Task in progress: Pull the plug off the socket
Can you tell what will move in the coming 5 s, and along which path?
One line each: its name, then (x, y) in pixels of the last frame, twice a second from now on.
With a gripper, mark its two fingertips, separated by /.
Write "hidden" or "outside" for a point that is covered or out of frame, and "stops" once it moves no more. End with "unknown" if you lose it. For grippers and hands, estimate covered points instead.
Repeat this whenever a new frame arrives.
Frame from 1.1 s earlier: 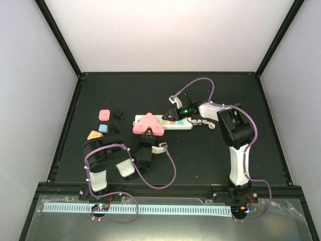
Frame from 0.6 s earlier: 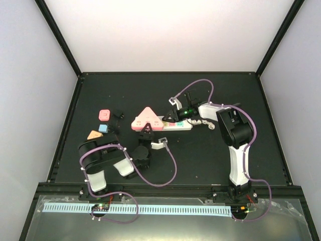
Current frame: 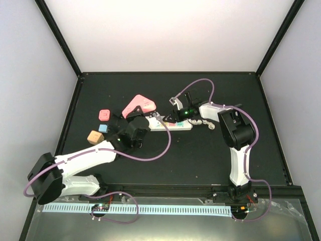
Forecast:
pink triangular plug adapter: (139, 106) (119, 105) (105, 94) (99, 86) (100, 87) (100, 90) (101, 93) (103, 94) (103, 94) hidden (103, 94)
robot's left gripper: (138, 107)/(140, 111) (117, 107)/(121, 112) (103, 91)/(106, 96) (99, 79)/(102, 84) (99, 85)/(102, 89) (99, 86)/(101, 90) (98, 89)/(104, 97) (99, 87)/(110, 99) (101, 83)/(116, 94) (111, 91)/(125, 103) (111, 96)/(126, 107)
robot's right gripper: (164, 120)/(168, 119) (165, 119)/(171, 118) (169, 119)/(175, 116) (175, 122)/(181, 117) (175, 123)/(182, 118) (175, 123)/(182, 118) (175, 123)/(182, 118) (175, 124)/(182, 118) (176, 126)/(185, 116) (174, 126)/(178, 110) (168, 129)/(169, 113)

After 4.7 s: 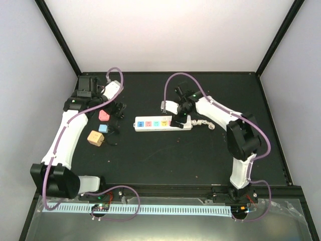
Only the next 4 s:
white power strip: (163, 124) (163, 124) (163, 124) (195, 111) (229, 115) (237, 119) (240, 122) stops
robot's left gripper: (111, 94)/(125, 106) (111, 97)/(126, 109) (111, 97)/(126, 108) (109, 98)/(125, 109) (107, 98)/(123, 107) (106, 99)/(123, 108) (107, 102)/(123, 111) (92, 100)/(108, 103) (98, 119)/(114, 122)
robot's right gripper: (171, 126)/(174, 110) (167, 129)/(168, 114) (168, 131)/(168, 118) (192, 118)/(200, 108) (225, 120)/(237, 115) (235, 124)/(249, 122) (235, 115)/(251, 112) (215, 97)/(230, 92) (202, 116)/(214, 109)

